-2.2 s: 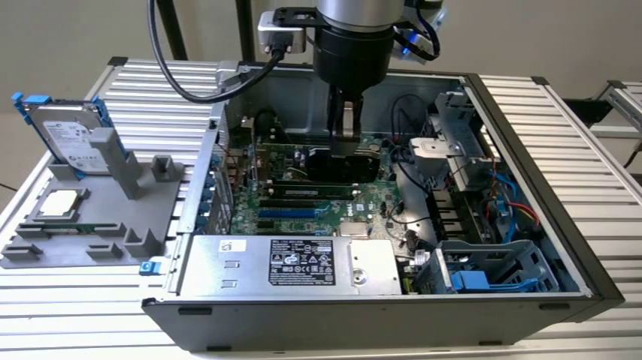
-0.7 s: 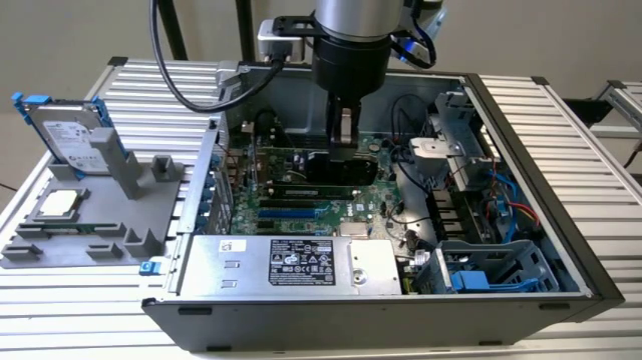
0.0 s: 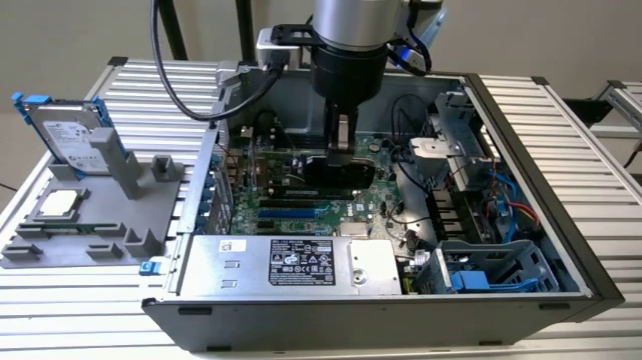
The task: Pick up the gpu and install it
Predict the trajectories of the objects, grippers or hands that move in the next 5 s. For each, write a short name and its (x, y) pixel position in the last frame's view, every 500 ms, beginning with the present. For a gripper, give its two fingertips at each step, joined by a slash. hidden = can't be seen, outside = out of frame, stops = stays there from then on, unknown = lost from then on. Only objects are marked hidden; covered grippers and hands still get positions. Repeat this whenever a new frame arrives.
graphics card with black cooler: (314, 170) (311, 173) (309, 176) (306, 178) (304, 180) (301, 182) (299, 184) (297, 186) (295, 187) stops
gripper: (333, 169)/(333, 169) (330, 172)/(330, 172) (327, 175)/(327, 175) (325, 177)/(325, 177) (322, 179)/(322, 179) (319, 181)/(319, 181) (316, 183)/(316, 183) (313, 185)/(313, 185) (311, 187)/(311, 187) (309, 189)/(309, 189) (308, 191)/(308, 191)

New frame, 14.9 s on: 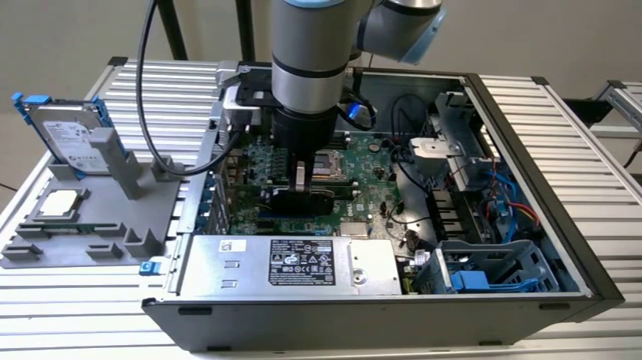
gripper: (297, 199)/(297, 199) (297, 200)/(297, 200) (297, 201)/(297, 201) (297, 203)/(297, 203) (296, 203)/(296, 203) (294, 204)/(294, 204) (294, 203)/(294, 203) (295, 177)/(294, 222) (296, 168)/(294, 214) (296, 161)/(294, 208) (294, 188)/(294, 188)

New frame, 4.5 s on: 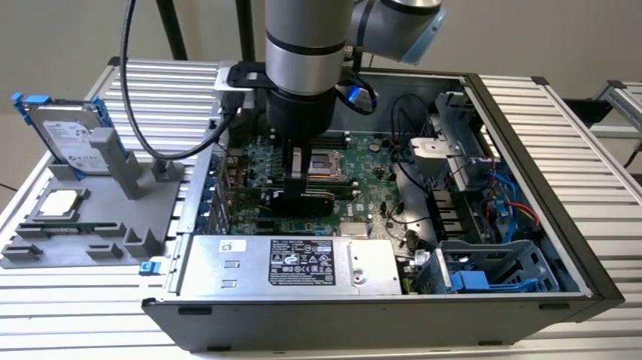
gripper: (296, 161)/(294, 208) (294, 188)/(294, 188) (294, 188)/(294, 188) (294, 187)/(294, 187) (294, 187)/(294, 187) (294, 187)/(294, 187) (294, 186)/(294, 186) (294, 186)/(294, 186) (294, 186)/(294, 186) (294, 183)/(294, 183) (292, 177)/(292, 177)

